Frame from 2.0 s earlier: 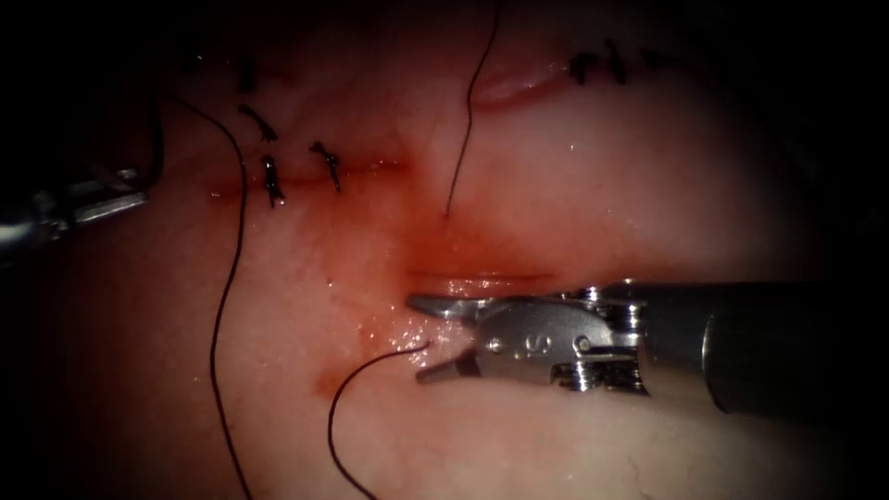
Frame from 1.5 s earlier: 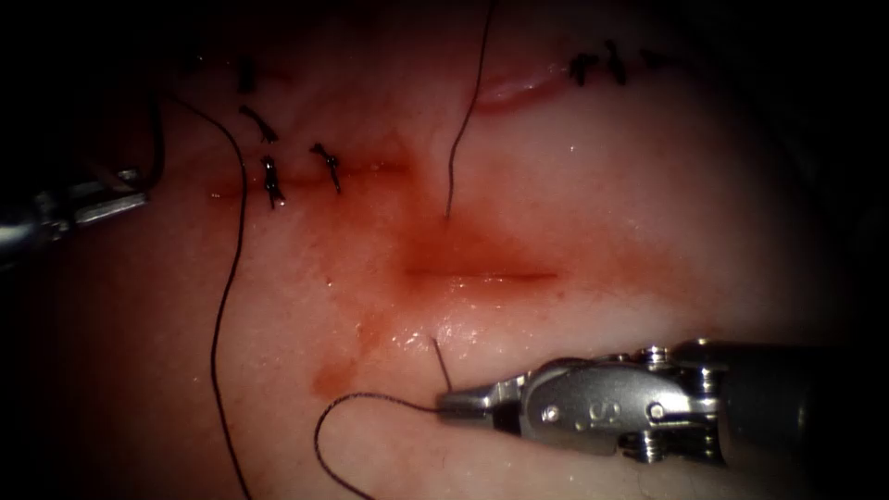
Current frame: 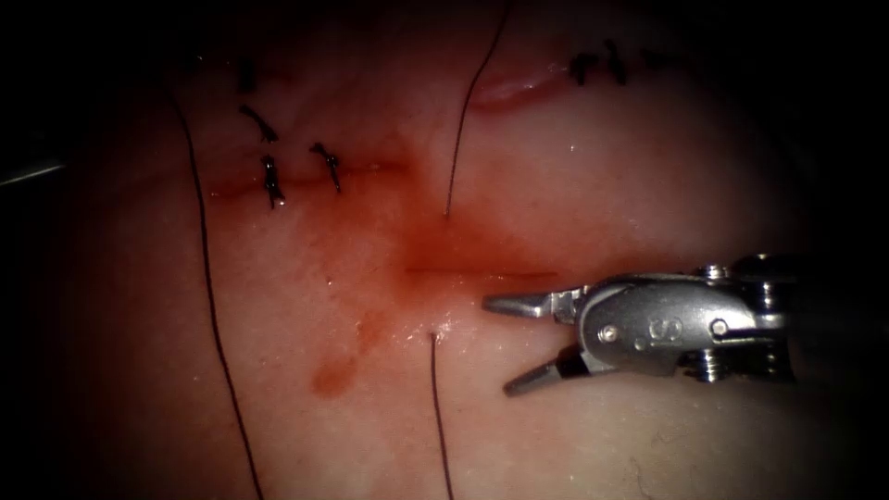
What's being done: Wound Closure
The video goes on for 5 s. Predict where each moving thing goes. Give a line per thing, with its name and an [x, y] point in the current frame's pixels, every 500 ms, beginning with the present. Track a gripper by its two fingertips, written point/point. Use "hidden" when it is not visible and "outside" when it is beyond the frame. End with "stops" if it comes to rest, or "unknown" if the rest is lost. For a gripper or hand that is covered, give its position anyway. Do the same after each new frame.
curved suture needle: [90, 156] [115, 156] [121, 158] [125, 160] [128, 162] stops
left gripper: [61, 164]/[64, 172] [101, 168]/[104, 178] [110, 173]/[113, 181] [115, 175]/[118, 184] [119, 177]/[121, 187] stops
right gripper: [483, 303]/[504, 390] [423, 319]/[447, 396] [425, 390]/[432, 415] outside outside [434, 391]/[466, 467] [418, 332]/[439, 396] [431, 396]/[434, 406] [433, 498]/[438, 498] outside [451, 368]/[482, 446]

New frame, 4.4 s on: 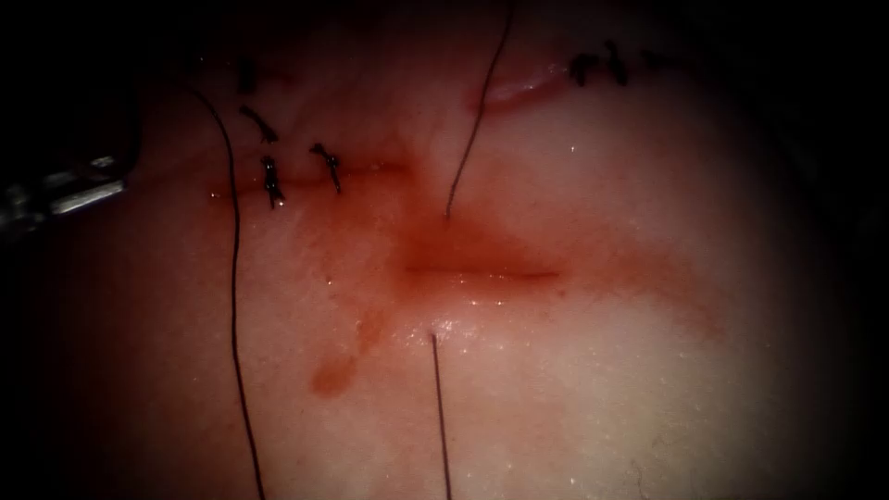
right gripper: outside [457, 374]/[492, 460] [429, 345]/[442, 389] [428, 394]/[434, 418] [429, 479]/[433, 483] [427, 498]/[448, 498] [430, 359]/[456, 421] [430, 379]/[447, 431] [428, 447]/[434, 468] [447, 468]/[465, 498] [502, 325]/[514, 402]

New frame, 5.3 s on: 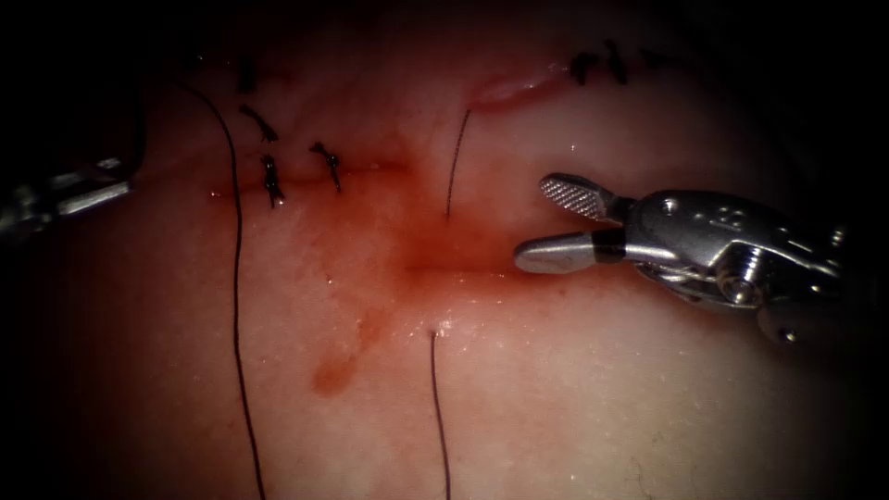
curved suture needle: [136, 167] [136, 167] [136, 167] [134, 170] [130, 179] [115, 204] [105, 222] stops
left gripper: [128, 182]/[129, 192] [127, 183]/[129, 192] [127, 183]/[129, 193] [126, 186]/[128, 196] [124, 194]/[126, 204] [93, 240]/[92, 249] outside [47, 172]/[131, 335] [283, 260]/[307, 390] [428, 382]/[408, 475] [458, 462]/[424, 498]
right gripper: [542, 183]/[515, 256] [498, 173]/[481, 219] [454, 163]/[447, 181] [430, 141]/[426, 149] [427, 127]/[423, 137] [422, 85]/[403, 129] [455, 56]/[430, 126] [541, 47]/[526, 123] [567, 27]/[550, 112] [573, 57]/[570, 152] [572, 70]/[570, 165]

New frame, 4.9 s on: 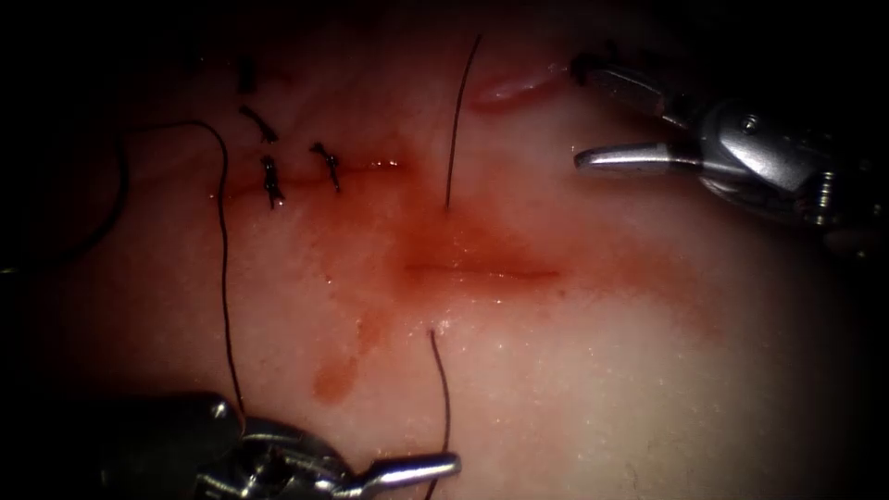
black suture thread: [435, 344] [444, 344] [408, 354] [406, 345] [405, 333] [422, 324] [441, 317] [400, 288] [267, 228] [239, 209] [240, 204]
left gripper: [458, 462]/[424, 498] outside [438, 404]/[435, 422] [441, 391]/[438, 408] [443, 347]/[421, 429] [452, 360]/[423, 460] [463, 388]/[433, 485] [417, 374]/[395, 446] [288, 294]/[286, 312] [249, 281]/[248, 297] [254, 281]/[253, 298]
right gripper: [574, 65]/[575, 161] [564, 89]/[549, 181] [493, 296]/[515, 394] [439, 303]/[449, 350] [415, 294]/[416, 310] [443, 249]/[443, 264] [472, 201]/[472, 215] [486, 172]/[487, 197] [479, 172]/[482, 225] [484, 141]/[484, 218] [487, 155]/[487, 166]

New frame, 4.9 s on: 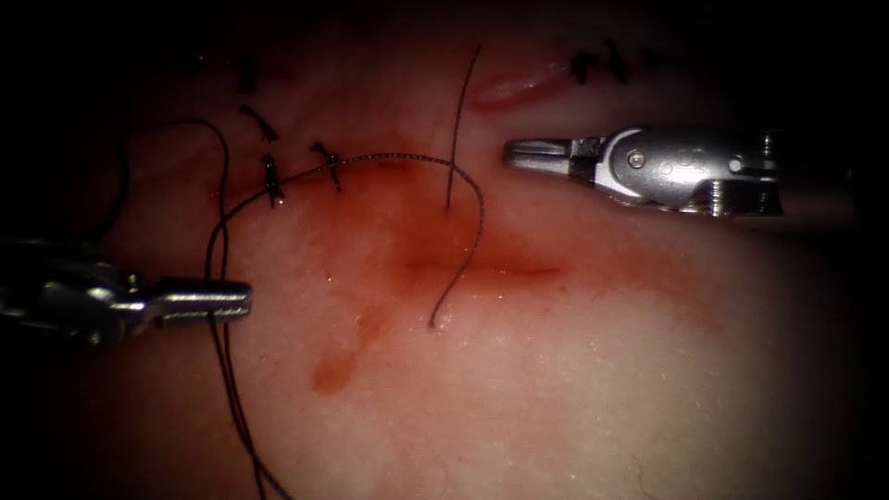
black suture thread: [242, 207] [233, 194] [296, 231] [355, 265] [367, 284] [366, 280] [364, 272] [347, 269] [326, 270] [333, 283] [365, 286]
left gripper: [251, 292]/[250, 308] [267, 240]/[267, 258] [333, 251]/[333, 268] [399, 348]/[395, 365] [399, 344]/[394, 362] [392, 219]/[390, 239] [390, 136]/[390, 156] [378, 133]/[377, 150] [374, 176]/[372, 193] [396, 233]/[395, 249] [427, 237]/[426, 253]
right gripper: [504, 147]/[504, 158] [418, 186]/[417, 199] [394, 189]/[392, 201] [383, 166]/[366, 221] [375, 161]/[354, 235] [360, 193]/[354, 271] [347, 226]/[356, 305] [345, 228]/[359, 306] [357, 197]/[366, 274] [381, 162]/[376, 228] [411, 143]/[386, 180]

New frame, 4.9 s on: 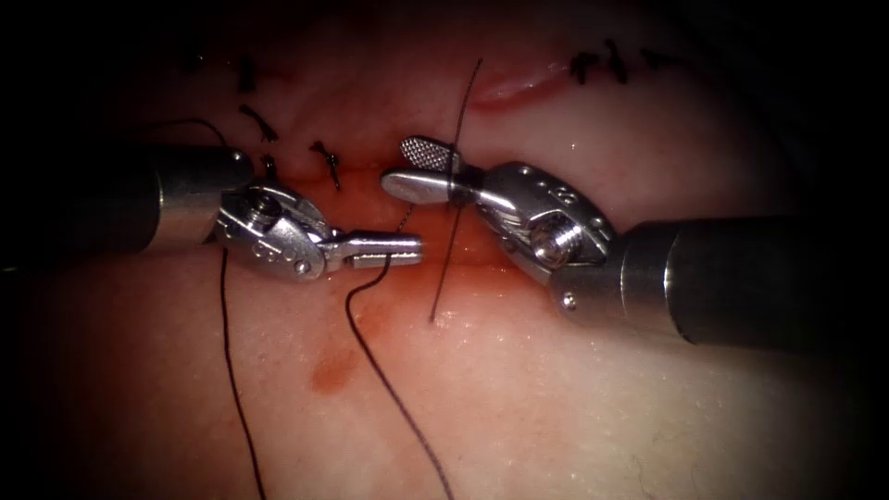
black suture thread: [358, 289] [392, 275] [426, 275] [431, 275] [435, 275] [438, 275] [441, 275] [416, 278] [404, 277] [397, 273] [392, 271]
left gripper: [421, 243]/[421, 258] [450, 214]/[449, 231] [465, 176]/[465, 192] [464, 172]/[464, 187] [463, 167]/[463, 183] [463, 165]/[463, 180] [470, 159]/[470, 174] [454, 166]/[454, 182] [439, 136]/[439, 153] [425, 97]/[425, 113] [414, 65]/[414, 81]
right gripper: [403, 144]/[382, 181] [442, 139]/[404, 178] [463, 118]/[422, 153] [460, 119]/[420, 150] [457, 119]/[417, 147] [456, 121]/[415, 145] [459, 129]/[447, 139] [462, 129]/[457, 136] [450, 160]/[444, 167] [435, 198]/[427, 206] [422, 229]/[414, 237]

